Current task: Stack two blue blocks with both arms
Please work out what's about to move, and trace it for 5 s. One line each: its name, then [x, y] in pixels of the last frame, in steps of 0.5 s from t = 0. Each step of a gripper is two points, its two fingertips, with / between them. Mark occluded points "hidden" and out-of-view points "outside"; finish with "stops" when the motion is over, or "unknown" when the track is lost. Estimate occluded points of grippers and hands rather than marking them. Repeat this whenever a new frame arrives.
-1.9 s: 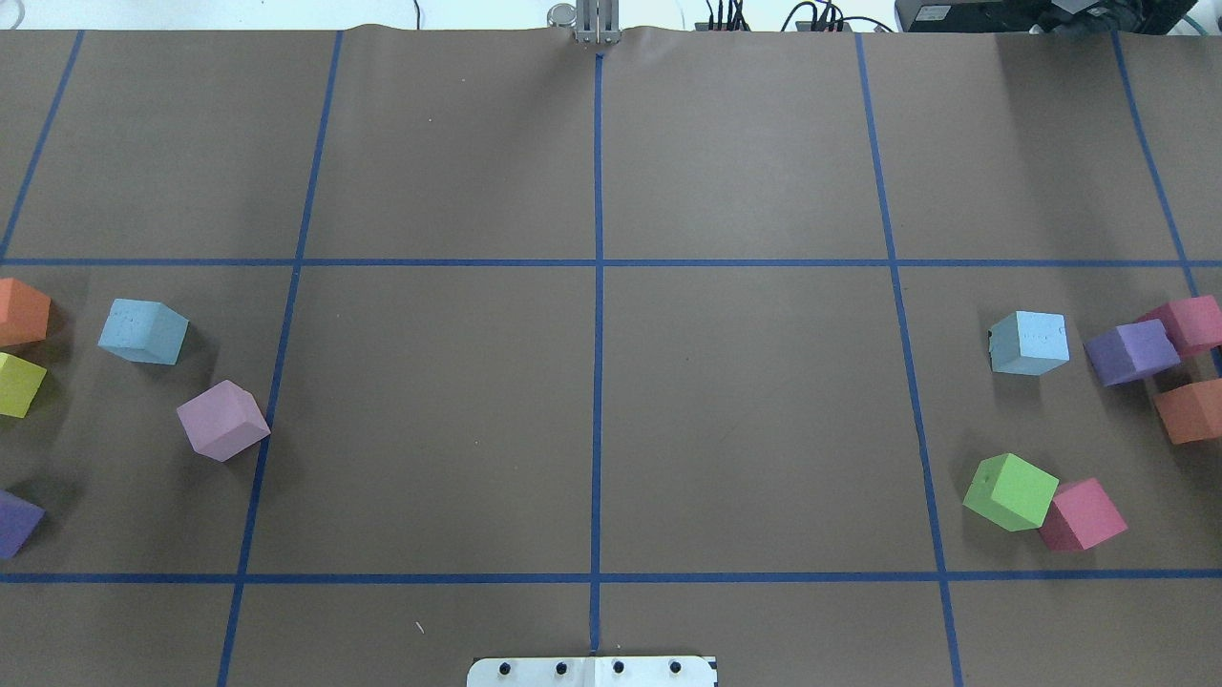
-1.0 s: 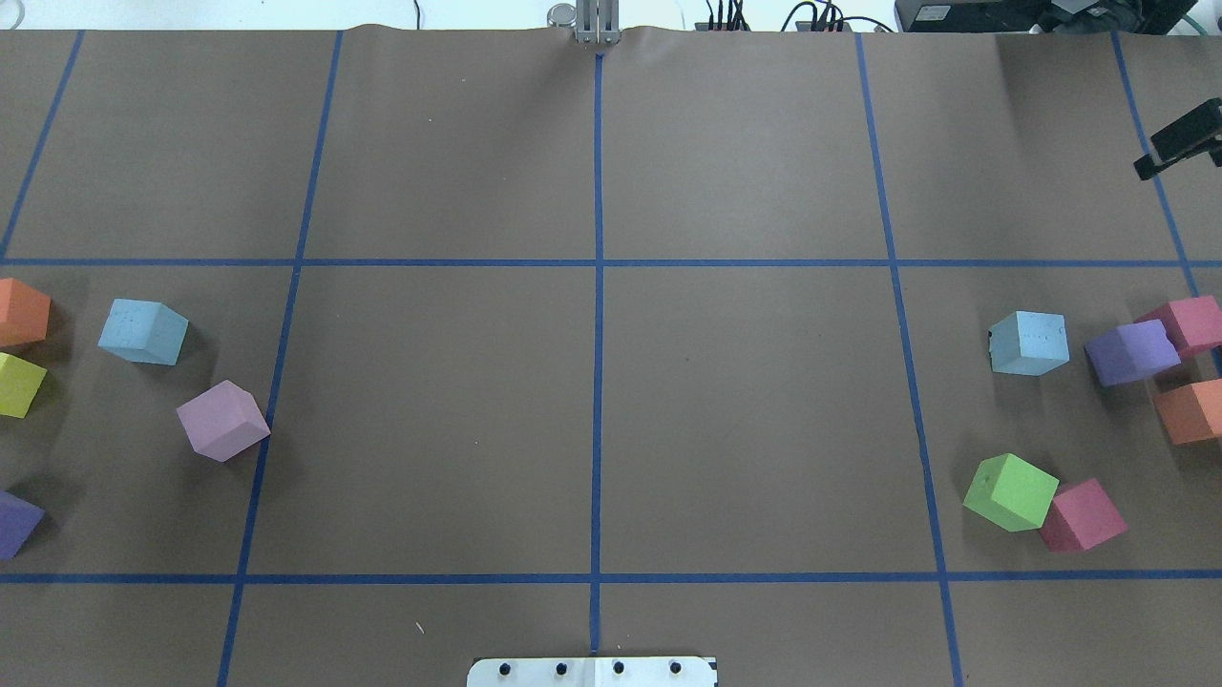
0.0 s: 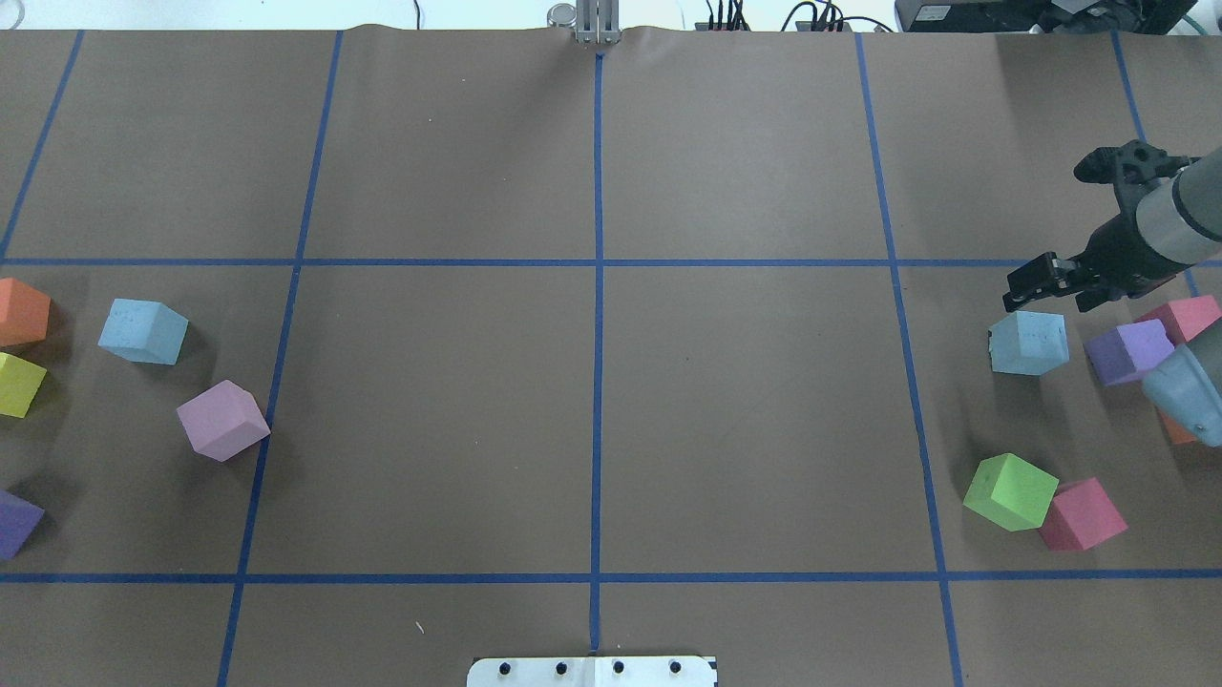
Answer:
light blue block: [1029, 343] [1029, 343] [1029, 343] [1028, 343] [1028, 343] [1008, 336] [956, 315] [875, 307] [780, 322] [721, 347] [661, 373]
robot's left gripper: outside outside outside outside outside outside outside outside outside [23, 184]/[96, 187] [97, 219]/[168, 220]
robot's right gripper: [1008, 305]/[1076, 304] [1013, 321]/[1080, 318] [1012, 326]/[1077, 323] [1001, 335]/[1066, 333] [995, 339]/[1054, 337] [998, 340]/[1038, 339] [963, 318]/[1001, 317] [848, 293]/[888, 296] [735, 320]/[777, 325] [659, 363]/[703, 368] [628, 378]/[671, 382]

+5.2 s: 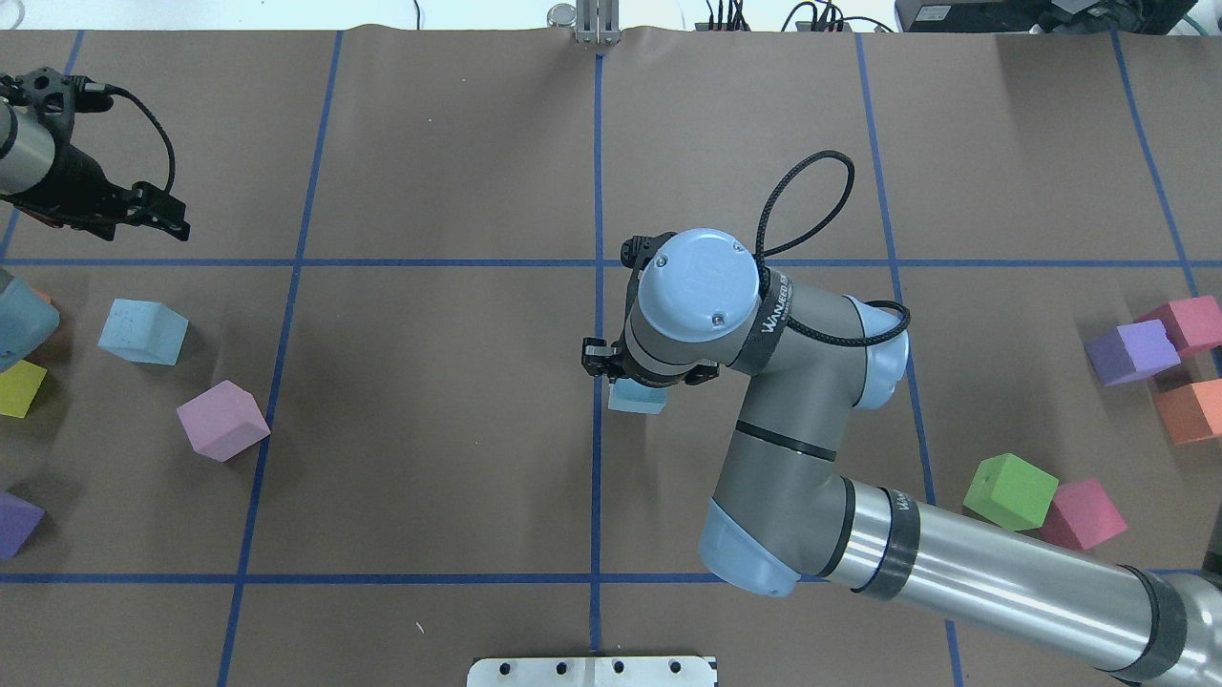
light blue block: [640, 382] [633, 375] [626, 368] [619, 362] [613, 360] stops
robot's left gripper: [114, 234]/[184, 235] [115, 272]/[183, 273] [102, 287]/[171, 288] [105, 297]/[175, 298] [98, 302]/[169, 304] [97, 303]/[168, 305] [97, 305]/[167, 307] [100, 312]/[170, 314] [111, 317]/[175, 319] [125, 321]/[180, 324] [143, 319]/[187, 321]
robot's right gripper: [615, 376]/[659, 379] [599, 365]/[642, 366] [600, 363]/[642, 363] [597, 358]/[639, 358] [582, 353]/[624, 353] [578, 354]/[628, 354] [562, 329]/[634, 332] [652, 197]/[729, 201] [878, 82]/[958, 75] [1099, 20]/[1179, 6] outside

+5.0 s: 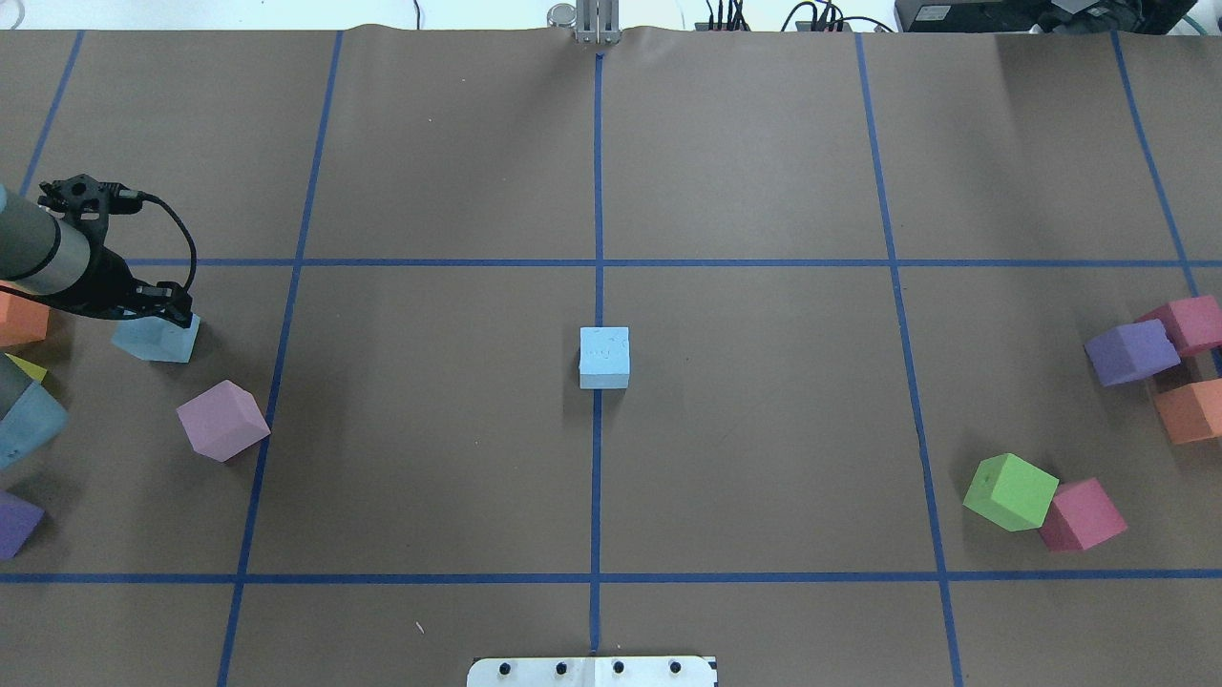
light blue block: [157, 330] [242, 271] [388, 280] [468, 296] [532, 314] [596, 331] [607, 336] stops
robot's left gripper: [147, 318]/[189, 320] [229, 262]/[272, 262] [374, 259]/[421, 256] [510, 315]/[556, 311] [581, 326]/[626, 324] [585, 319]/[629, 317] [577, 325]/[620, 325] [581, 330]/[624, 330] [578, 331]/[624, 331] [564, 328]/[636, 328] [546, 270]/[628, 272]

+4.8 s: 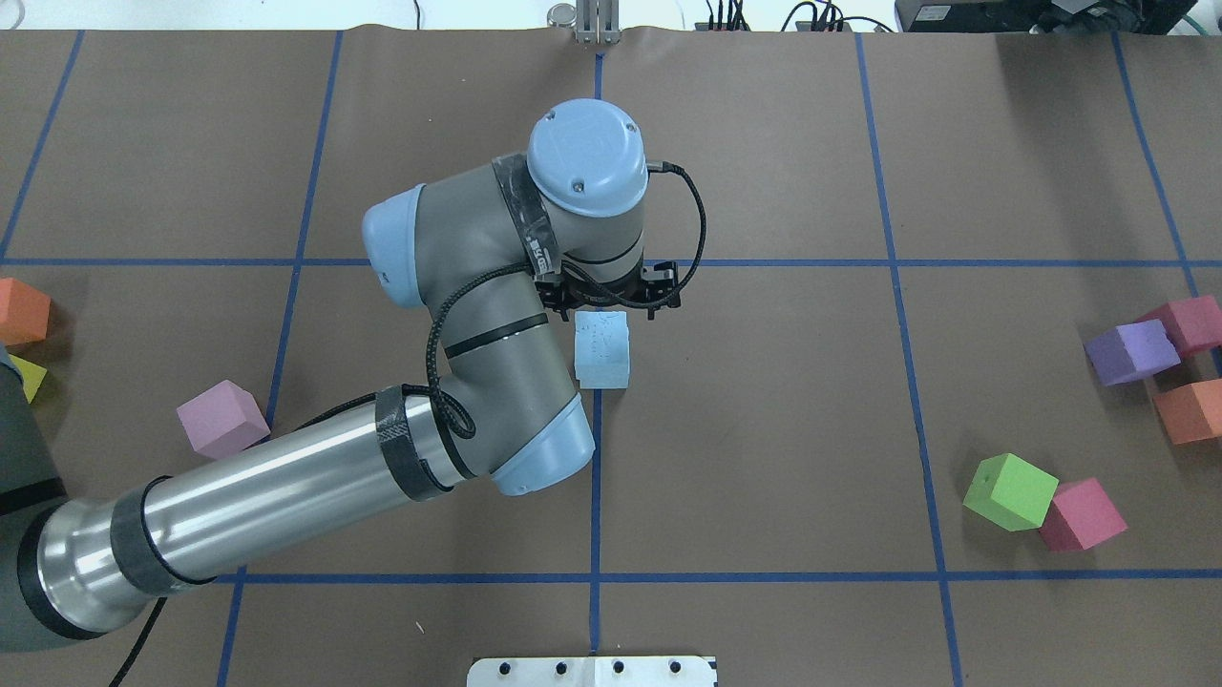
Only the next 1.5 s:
robot's left gripper: [568, 312]/[645, 311] [418, 159]/[508, 169] [11, 28]/[106, 54] outside

